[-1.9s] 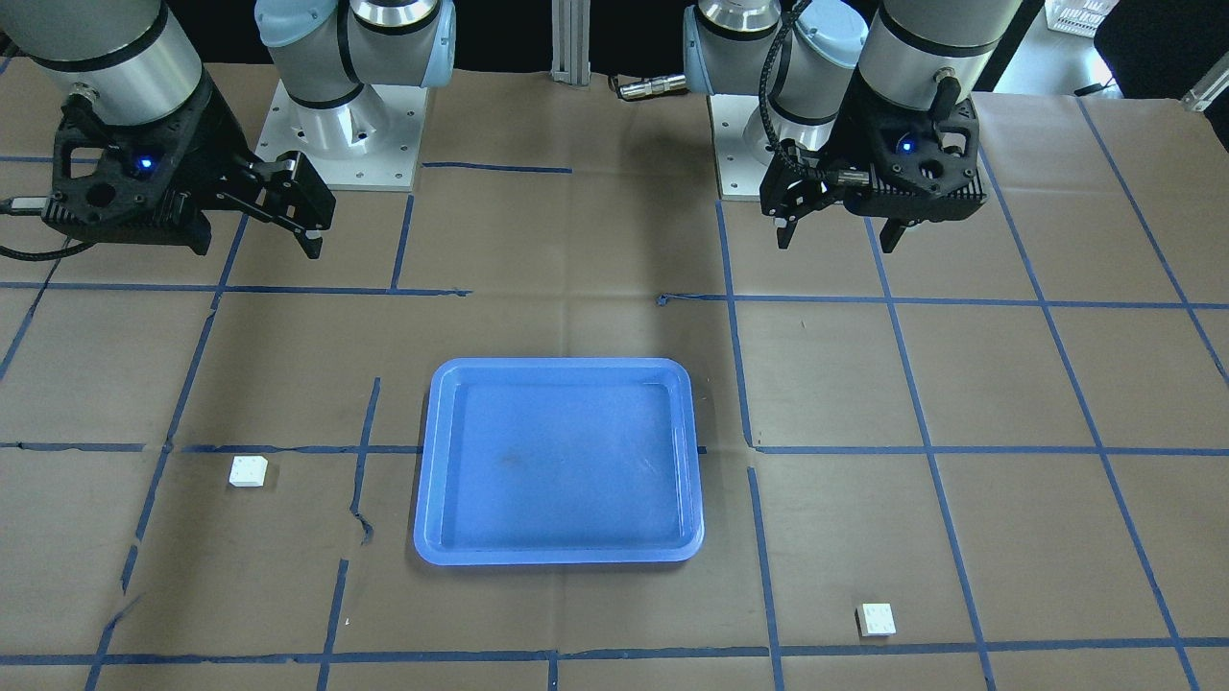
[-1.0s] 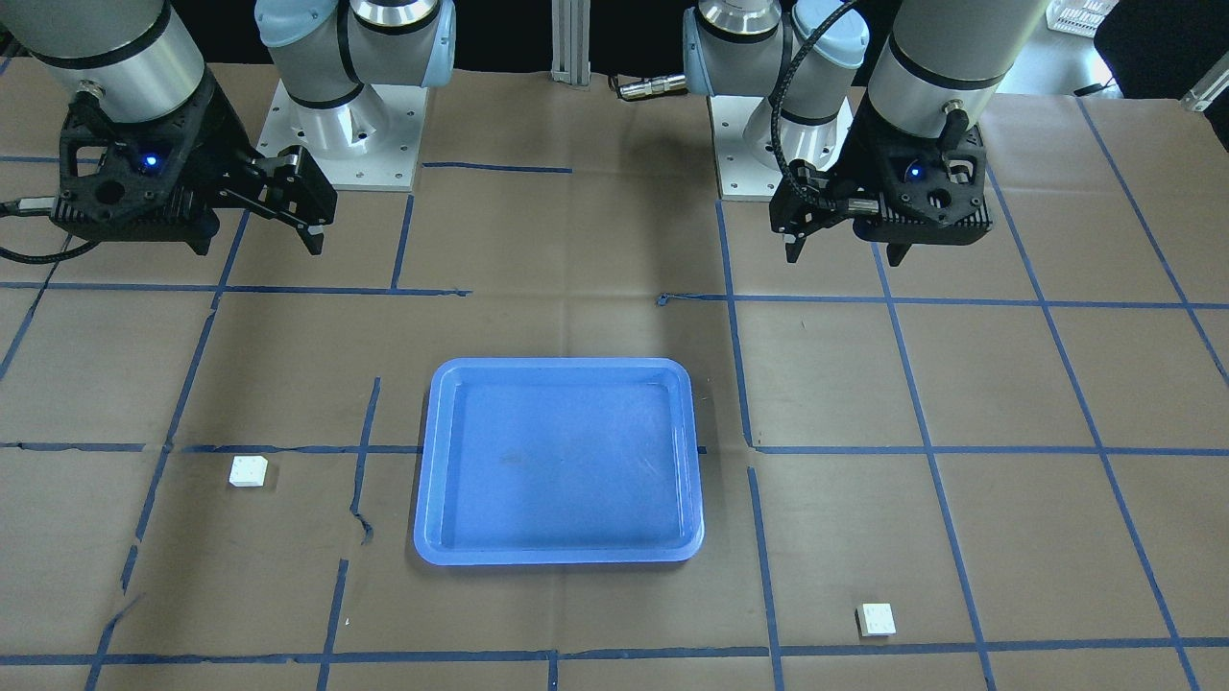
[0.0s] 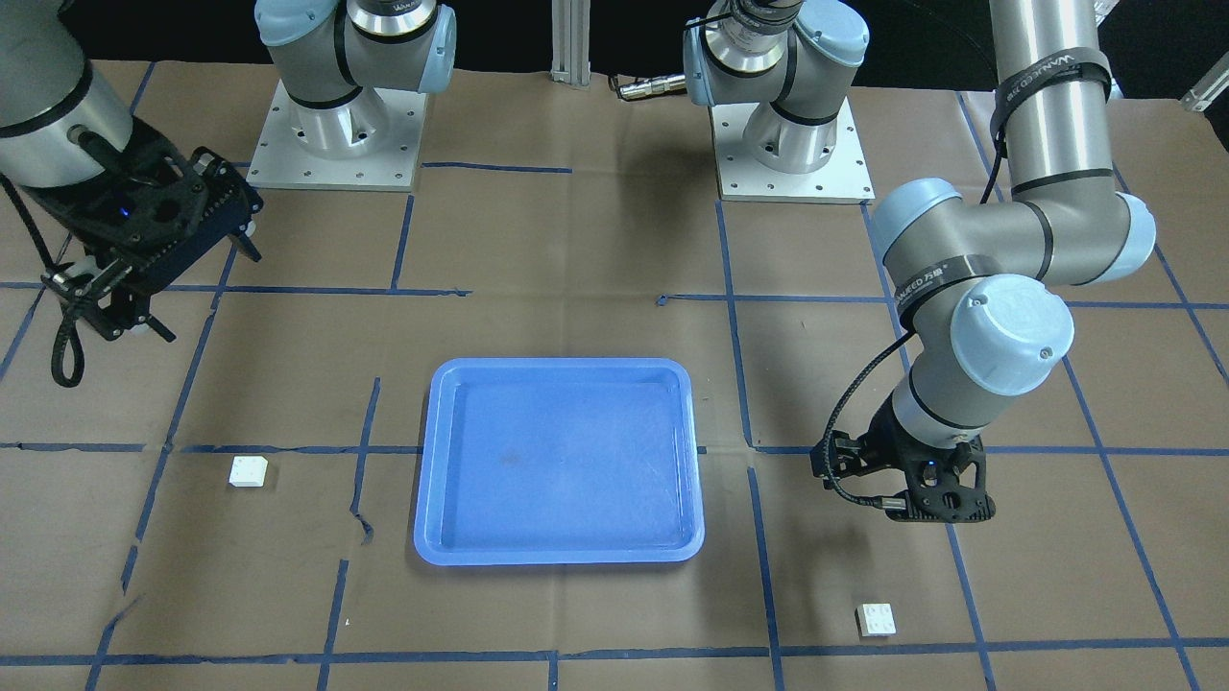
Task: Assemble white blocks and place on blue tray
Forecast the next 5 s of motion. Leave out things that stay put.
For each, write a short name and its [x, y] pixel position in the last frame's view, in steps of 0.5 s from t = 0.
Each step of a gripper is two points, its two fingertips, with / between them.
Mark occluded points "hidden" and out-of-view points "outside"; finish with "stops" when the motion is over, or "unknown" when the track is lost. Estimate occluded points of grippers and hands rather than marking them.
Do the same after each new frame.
small white block: [248, 470] [248, 470] [248, 470] [248, 470] [248, 470] [248, 470] [248, 471] [247, 472] [246, 473] [256, 460] [278, 432]
small white block: [876, 620] [876, 620] [876, 620] [876, 620] [876, 623] hidden hidden hidden [576, 445] stops
robot's left gripper: [903, 479]/[828, 479] [916, 526]/[846, 527] [921, 588]/[849, 586] [899, 619]/[835, 611] [880, 620]/[852, 615] [880, 609]/[850, 600] [780, 551]/[755, 531] [644, 496]/[632, 470] [583, 464]/[578, 438] stops
robot's right gripper: [250, 259]/[170, 330] [124, 316]/[79, 404] [138, 386]/[104, 474] [167, 431]/[139, 512] [224, 437]/[205, 509] [251, 432]/[235, 500] [255, 430]/[240, 497] [253, 432]/[239, 496] [250, 455]/[242, 489] [238, 464]/[231, 490] [222, 442]/[212, 470]

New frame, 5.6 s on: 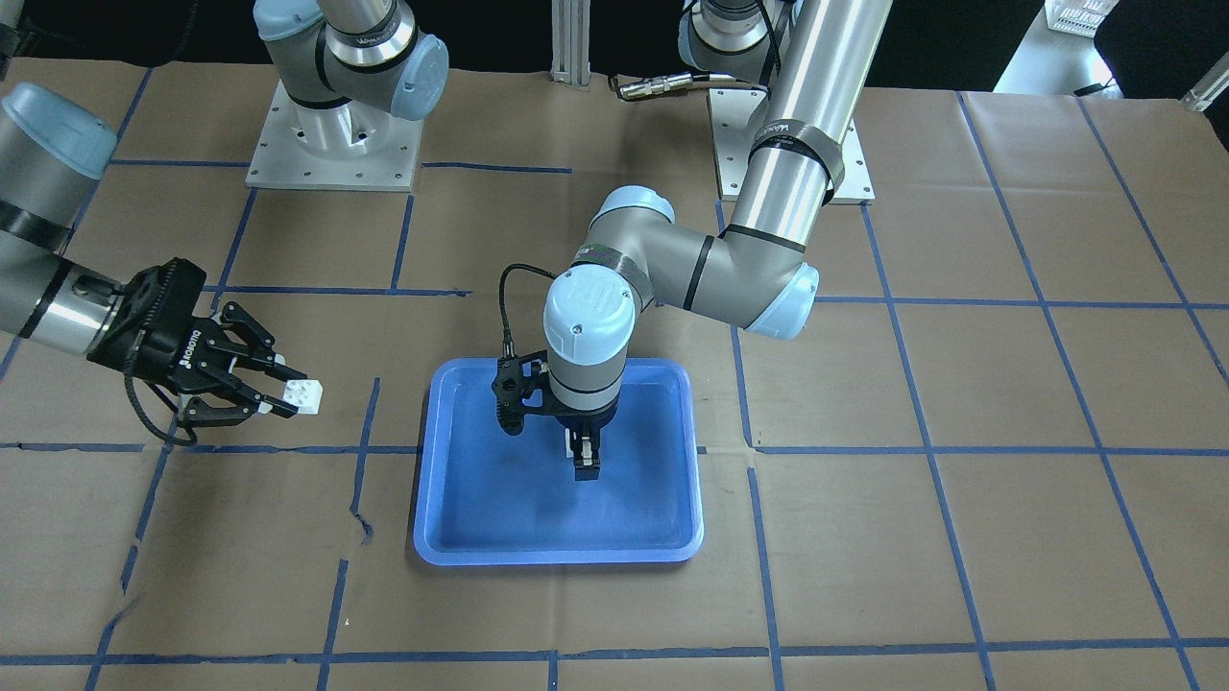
small white block: [303, 397] [337, 399] [392, 410] [458, 427] [525, 444] [535, 445] [542, 444] [550, 441] stops
robot's left gripper: [582, 464]/[579, 417] [593, 439]/[587, 371] [655, 352]/[640, 274] [704, 272]/[675, 196] [800, 277]/[725, 220] [851, 241]/[757, 229] [856, 224]/[763, 226] [853, 225]/[761, 226] [851, 219]/[760, 221] [852, 210]/[762, 212] [873, 196]/[777, 198]
robot's right gripper: [302, 384]/[293, 412] [340, 385]/[332, 412] [398, 395]/[391, 422] [486, 418]/[480, 444] [528, 434]/[523, 458] [534, 435]/[529, 460] [545, 431]/[541, 455] [548, 429]/[544, 453] stops

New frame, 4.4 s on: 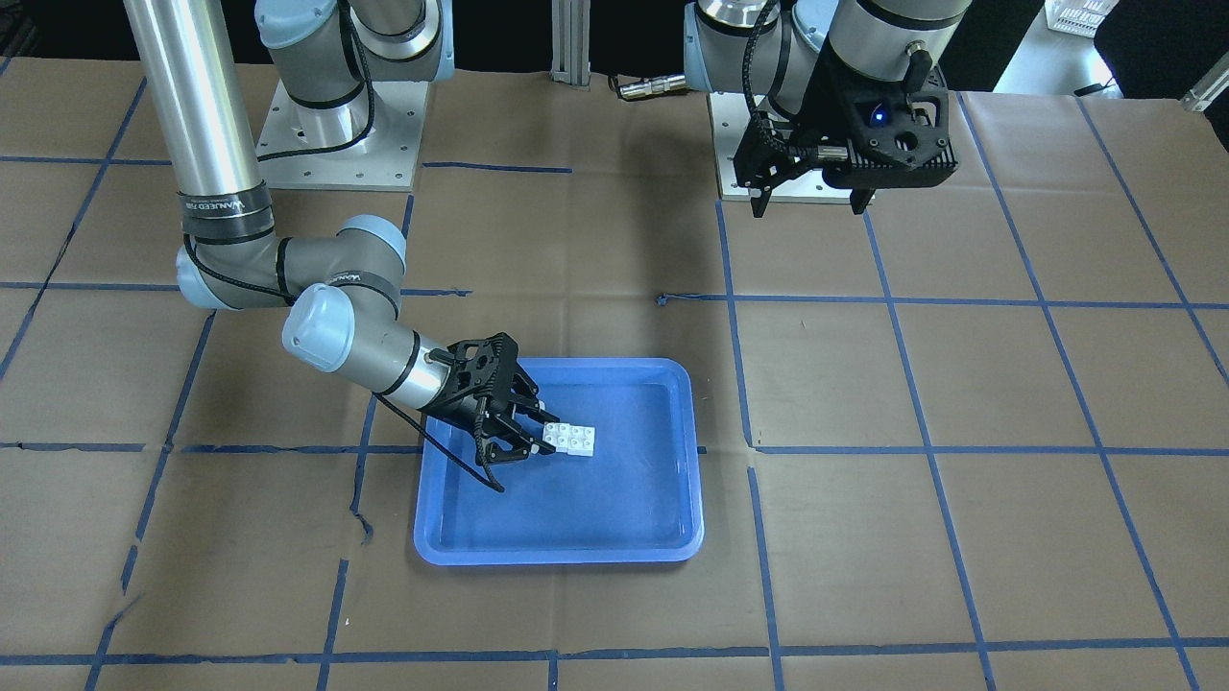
robot's left gripper: [850, 210]/[760, 212] [870, 200]/[775, 202] [877, 203]/[780, 205] [876, 222]/[779, 222] [886, 228]/[788, 224] [886, 228]/[788, 223] [885, 229]/[787, 223] [885, 229]/[787, 224] [885, 230]/[787, 224] [884, 231]/[787, 225] [893, 242]/[796, 238]
robot's right gripper: [554, 426]/[550, 450] [554, 425]/[550, 450] [554, 428]/[550, 452] [554, 428]/[550, 453] [554, 425]/[549, 455] [552, 417]/[540, 470] [524, 422]/[491, 488] [477, 397]/[419, 454] [412, 365]/[330, 395] [353, 298]/[257, 301] [317, 234]/[216, 229]

